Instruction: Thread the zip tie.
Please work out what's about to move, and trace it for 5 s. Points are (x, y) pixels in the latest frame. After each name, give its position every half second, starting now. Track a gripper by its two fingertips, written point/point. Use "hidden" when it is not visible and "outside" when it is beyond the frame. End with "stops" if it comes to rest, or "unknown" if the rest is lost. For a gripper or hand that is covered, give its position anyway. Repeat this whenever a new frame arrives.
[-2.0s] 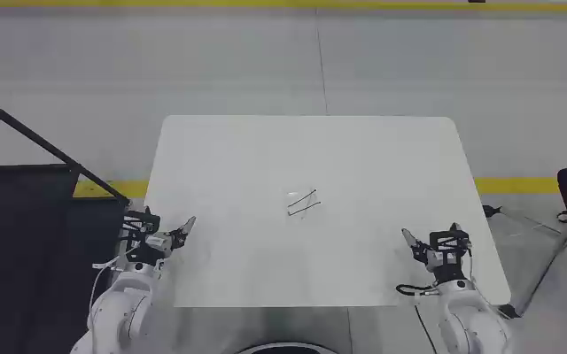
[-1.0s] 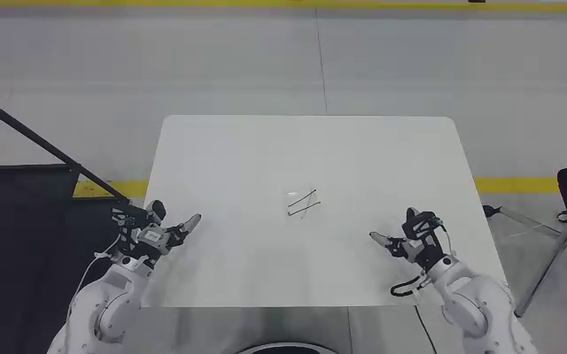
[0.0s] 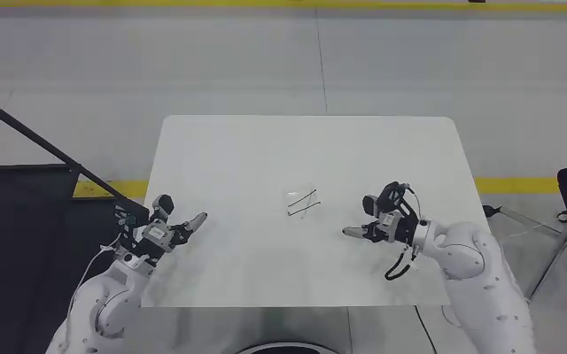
robot's left gripper: (164, 196)/(207, 216) (166, 198)/(208, 219) (168, 199)/(208, 218) (167, 199)/(207, 216) (167, 199)/(207, 216) (167, 199)/(207, 216) (167, 199)/(207, 216) (167, 199)/(207, 216) (167, 199)/(207, 216) (167, 198)/(207, 215) (177, 193)/(213, 222)
robot's right gripper: (344, 233)/(366, 200) (332, 225)/(343, 197) (326, 219)/(338, 199) (318, 207)/(334, 198) (318, 201)/(332, 197) (318, 200)/(328, 199) (316, 200)/(324, 200) (316, 201)/(320, 200) (317, 201)/(318, 200) (318, 198)/(318, 198) (317, 203)/(317, 203)

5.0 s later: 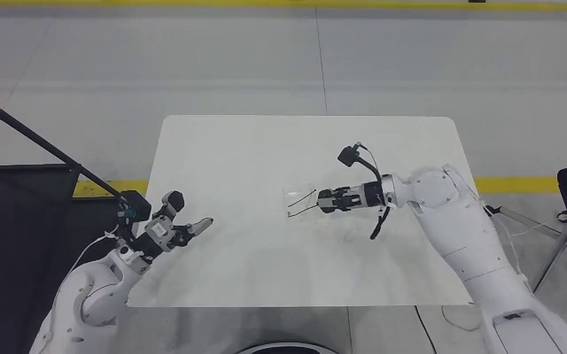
black zip tie: (305, 210) (307, 217) (299, 228) (291, 235) (285, 233) (283, 229) (281, 230) (282, 229) (279, 223) (272, 206) (269, 192)
robot's left gripper: (177, 193)/(213, 222) (177, 186)/(213, 216) (220, 185)/(243, 230) (242, 186)/(259, 232) (264, 193)/(274, 244) (282, 206)/(285, 237) (287, 215)/(288, 234) (287, 219)/(288, 230) (288, 225)/(288, 225) (279, 201)/(279, 202) (276, 192)/(276, 193)
robot's right gripper: (317, 203)/(317, 203) (319, 209)/(319, 209) (308, 224)/(308, 224) (300, 225)/(301, 225) (295, 223)/(296, 222) (291, 219)/(291, 219) (289, 219)/(289, 219) (289, 218)/(289, 218) (288, 218)/(289, 217) (292, 216)/(304, 192) (292, 218)/(305, 190)

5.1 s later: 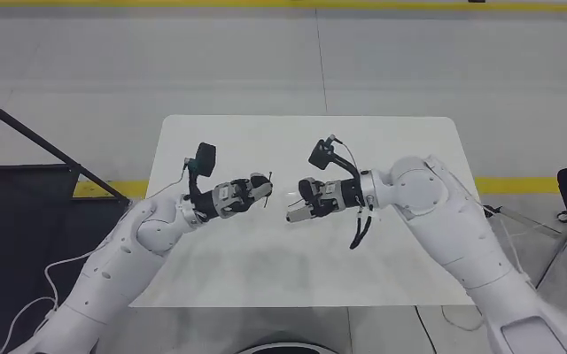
black zip tie: (268, 189) (267, 175) (268, 175) (269, 175) (269, 176) (269, 177) (268, 178) (268, 178) (263, 179) (250, 180) (254, 185)
robot's left gripper: (272, 183)/(272, 183) (269, 167)/(269, 167) (272, 167)/(272, 168) (272, 167)/(272, 168) (272, 167)/(272, 167) (271, 165)/(271, 167) (270, 165)/(270, 166) (270, 165)/(270, 166) (259, 161)/(259, 162) (247, 165)/(247, 165) (255, 172)/(255, 173)
robot's right gripper: (289, 219)/(302, 189) (273, 209)/(286, 184) (268, 200)/(277, 185) (267, 196)/(271, 188) (269, 192)/(269, 192) (268, 193)/(269, 192) (268, 194)/(268, 194) (267, 195)/(268, 195) (274, 201)/(283, 188) (292, 213)/(316, 190) (297, 207)/(327, 189)

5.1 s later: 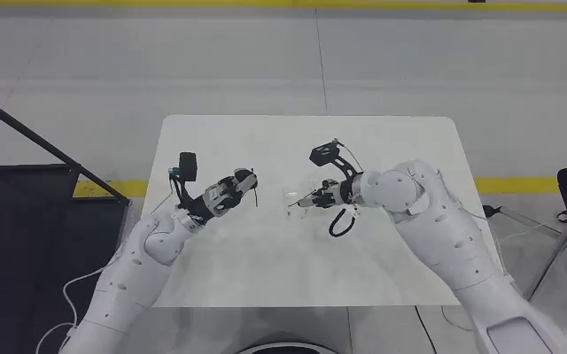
black zip tie: (255, 187) (255, 187) (255, 187) (255, 187) (255, 187) (256, 186) (257, 185) (260, 188) (264, 190) (267, 192) (268, 193)
black zip tie: (302, 198) (302, 198) (302, 198) (302, 198) (304, 196) (309, 193) (312, 191) (306, 191) (299, 191) (293, 189) (289, 182)
robot's left gripper: (255, 173)/(255, 174) (255, 173)/(255, 174) (255, 173)/(255, 174) (255, 173)/(255, 174) (255, 173)/(255, 174) (251, 166)/(251, 167) (255, 173)/(255, 173) (261, 177)/(262, 178) (266, 180)/(266, 181) stops
robot's right gripper: (298, 204)/(327, 189) (307, 193)/(323, 187) (308, 189)/(320, 186) (311, 188)/(315, 187) (313, 185)/(313, 185) (317, 176)/(318, 176) (330, 189)/(330, 189) (328, 189)/(328, 189) (312, 185)/(313, 185) (310, 184)/(310, 184) (307, 177)/(308, 177)

